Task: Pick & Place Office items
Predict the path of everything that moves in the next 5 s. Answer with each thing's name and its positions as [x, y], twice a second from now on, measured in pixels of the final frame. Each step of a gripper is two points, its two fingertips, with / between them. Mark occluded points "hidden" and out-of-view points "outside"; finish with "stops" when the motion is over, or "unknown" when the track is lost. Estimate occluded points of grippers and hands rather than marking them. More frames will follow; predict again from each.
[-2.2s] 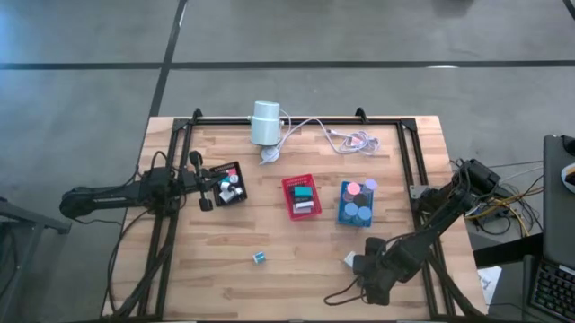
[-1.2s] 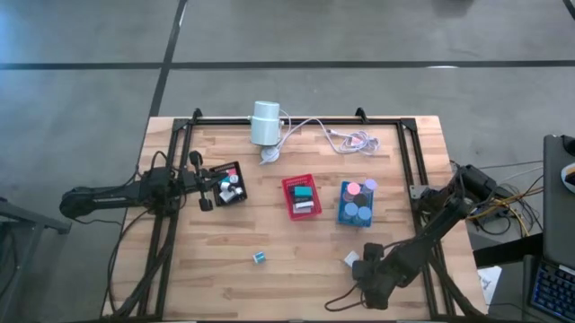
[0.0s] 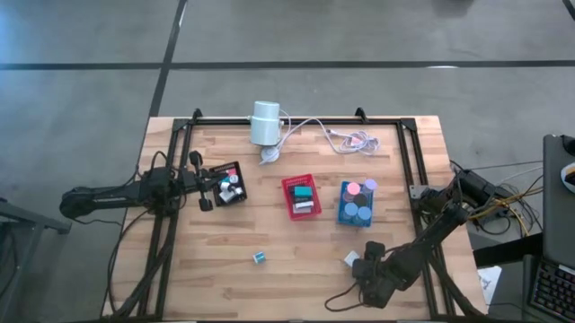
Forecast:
dark purple eraser: hidden hidden hidden [367, 213] [376, 198] [380, 191] [378, 188] [373, 187] [352, 179] [332, 170] hidden
robot's right gripper: [360, 282]/[361, 265] [354, 285]/[353, 267] [346, 267]/[341, 246] [365, 223]/[359, 203] [375, 208]/[372, 189] [380, 202]/[378, 182] [375, 199]/[376, 180] [376, 199]/[376, 180] [363, 189]/[367, 171] [328, 180]/[334, 163] [293, 187]/[295, 172]

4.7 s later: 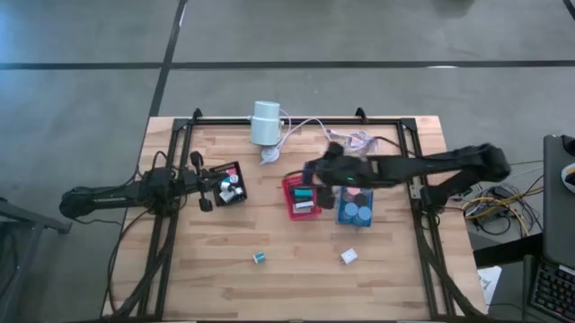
dark purple eraser: [308, 174] hidden hidden hidden hidden [293, 194] stops
robot's right gripper: [307, 181]/[311, 164] [292, 192]/[294, 177] [293, 198]/[292, 182] [291, 201]/[291, 186] [293, 201]/[293, 184] [296, 196]/[295, 178] [305, 185]/[304, 178] [337, 174]/[337, 174] [356, 176]/[356, 176] [361, 180]/[361, 180] [362, 181]/[362, 180]

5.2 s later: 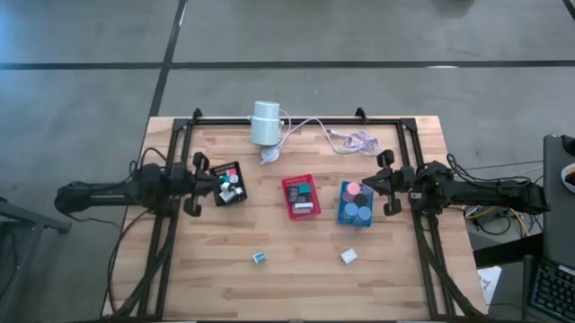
teal and white sharpener: [259, 257] [259, 257] [259, 257] [259, 257] [259, 257] hidden hidden hidden [255, 222] [236, 196] [225, 180]
robot's left gripper: [224, 182]/[224, 182] [245, 196]/[245, 196] [256, 230]/[256, 230] [259, 247]/[260, 251] [257, 250]/[259, 268] [258, 248]/[261, 266] [259, 250]/[260, 262] [260, 256]/[259, 261] [261, 232]/[260, 238] [233, 190]/[234, 196] [224, 181]/[225, 186]

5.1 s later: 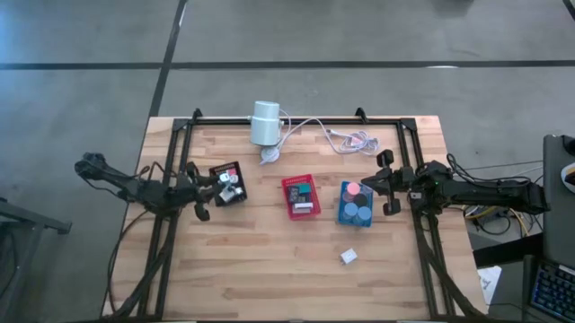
teal and white sharpener: [224, 178] [221, 171] [219, 165] hidden hidden hidden hidden [233, 197] stops
robot's left gripper: [223, 179]/[225, 184] [223, 178]/[225, 183] [218, 164]/[221, 169] [235, 185]/[237, 190] [236, 191]/[239, 196] [236, 192]/[239, 198] [239, 185]/[244, 196] [243, 197]/[242, 201] [232, 192]/[232, 193] [225, 176]/[225, 176] [222, 173]/[222, 173]
robot's right gripper: [361, 180]/[361, 180] [361, 180]/[361, 180] [362, 180]/[361, 180] [361, 180]/[361, 180] [361, 181]/[361, 180] [361, 181]/[361, 180] [361, 181]/[361, 180] [361, 181]/[361, 181] [363, 180]/[362, 179] [361, 184]/[361, 183] [355, 215]/[355, 215]

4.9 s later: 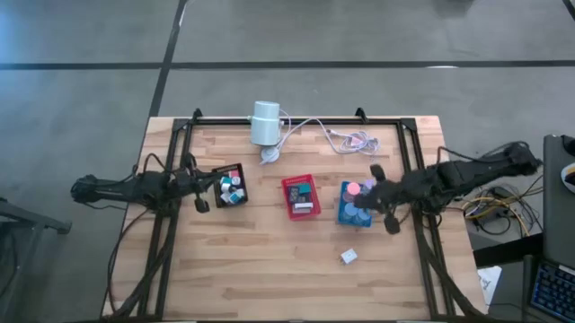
white sharpener: [349, 256] [349, 256] hidden hidden hidden hidden [334, 250] [344, 226] [351, 211] [359, 197] [349, 189]
robot's right gripper: [354, 205]/[354, 205] [346, 238]/[346, 235] [342, 257]/[339, 245] [351, 265]/[345, 248] [349, 265]/[345, 252] [344, 266]/[340, 257] [329, 260]/[325, 250] [353, 219]/[351, 209] [366, 207]/[364, 197] [366, 204]/[365, 195] [352, 193]/[352, 183]

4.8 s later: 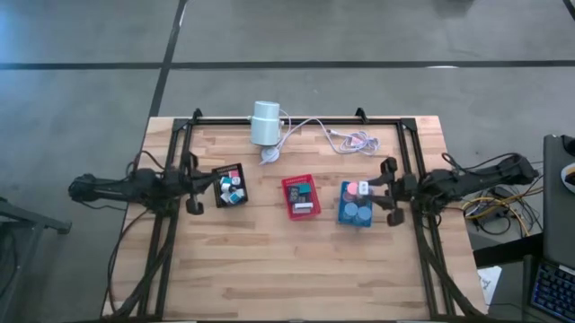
white sharpener: [363, 188] [329, 191] [306, 191] [298, 188] [295, 189] [293, 190] [292, 190] [280, 187] [250, 183] [228, 181] [221, 180]
robot's left gripper: [219, 174]/[219, 175] [236, 182]/[236, 184] [257, 173]/[257, 192] [283, 173]/[283, 199] [296, 172]/[297, 199] [298, 175]/[298, 198] [298, 185]/[297, 196] [293, 184]/[293, 195] [255, 180]/[255, 191] [235, 183]/[235, 192] [227, 180]/[227, 188]
robot's right gripper: [363, 195]/[362, 186] [332, 192]/[332, 182] [306, 197]/[305, 187] [299, 192]/[299, 182] [297, 194]/[296, 183] [295, 196]/[294, 185] [293, 194]/[292, 184] [301, 193]/[300, 175] [337, 187]/[335, 175] [359, 179]/[359, 179] [362, 183]/[362, 182]

